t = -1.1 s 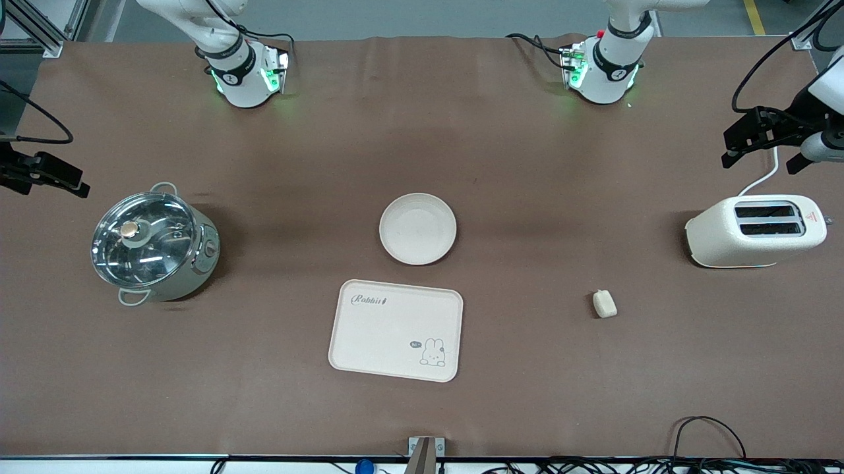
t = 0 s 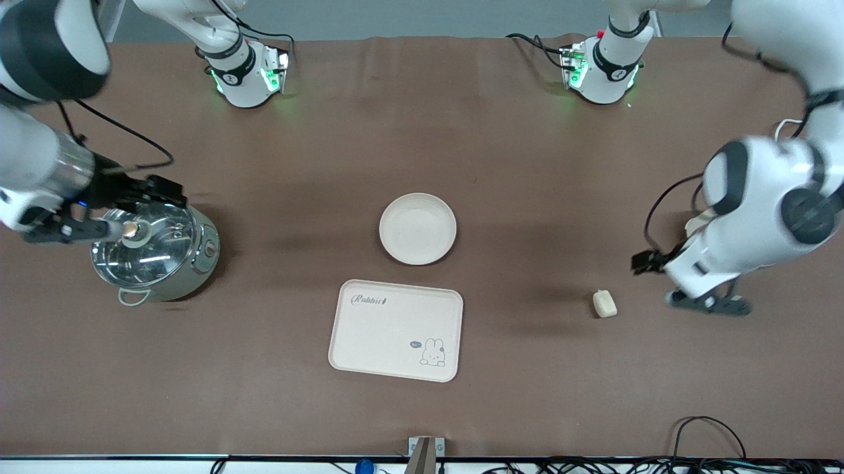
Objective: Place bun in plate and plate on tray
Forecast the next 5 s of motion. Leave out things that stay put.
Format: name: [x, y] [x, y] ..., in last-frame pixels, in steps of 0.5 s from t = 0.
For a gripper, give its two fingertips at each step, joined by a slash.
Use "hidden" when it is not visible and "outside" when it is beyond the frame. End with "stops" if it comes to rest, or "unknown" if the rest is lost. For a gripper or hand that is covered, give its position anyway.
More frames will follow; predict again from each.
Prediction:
small white bun: [604, 304] [604, 304] [604, 304] [593, 304] [496, 266] [421, 237] hidden [434, 244] [434, 244] [434, 244] [435, 250]
robot's left gripper: [639, 269]/[683, 275] [600, 306]/[637, 311] [589, 306]/[619, 309] [591, 306]/[599, 307] [492, 274]/[499, 274] [420, 242]/[431, 238] [414, 249]/[445, 238] [516, 283]/[556, 285] [648, 267]/[697, 273] [679, 176]/[738, 181] [680, 183]/[737, 187]
robot's right gripper: [136, 207]/[182, 203] [231, 235]/[269, 231] [286, 221]/[322, 219] [316, 214]/[351, 216] [345, 220]/[377, 223] [347, 223]/[377, 227] [357, 221]/[381, 224] [362, 223]/[381, 226] [372, 223]/[385, 224] [377, 226]/[385, 227] [382, 227]/[384, 227]

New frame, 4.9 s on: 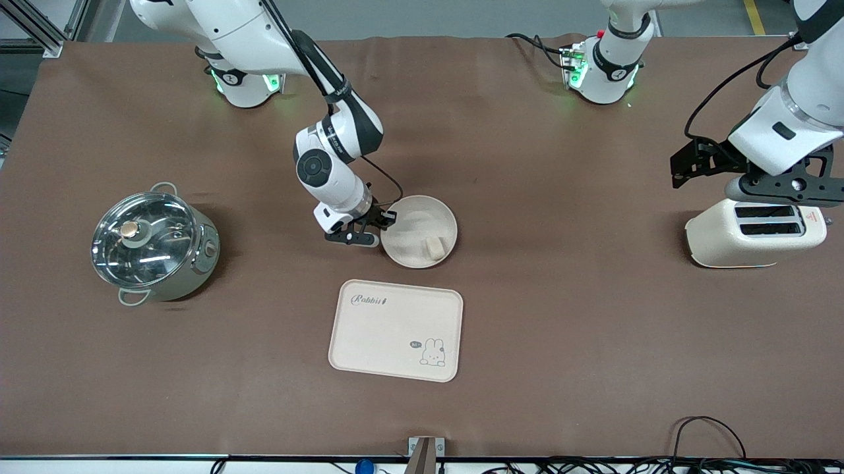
small white bun: [435, 248] [434, 258] [431, 296] [417, 335] [414, 341] stops
round cream plate: [419, 232] [418, 240] [418, 276] [403, 314] [400, 321] stops
robot's right gripper: [383, 227]/[384, 227] [383, 229]/[384, 230] [381, 267]/[382, 268] [363, 307]/[364, 308] [361, 312]/[363, 313] [356, 311]/[368, 313] [328, 297]/[358, 303] [253, 267]/[289, 268] [130, 185]/[177, 188] [51, 134]/[106, 137] [40, 140]/[97, 143]

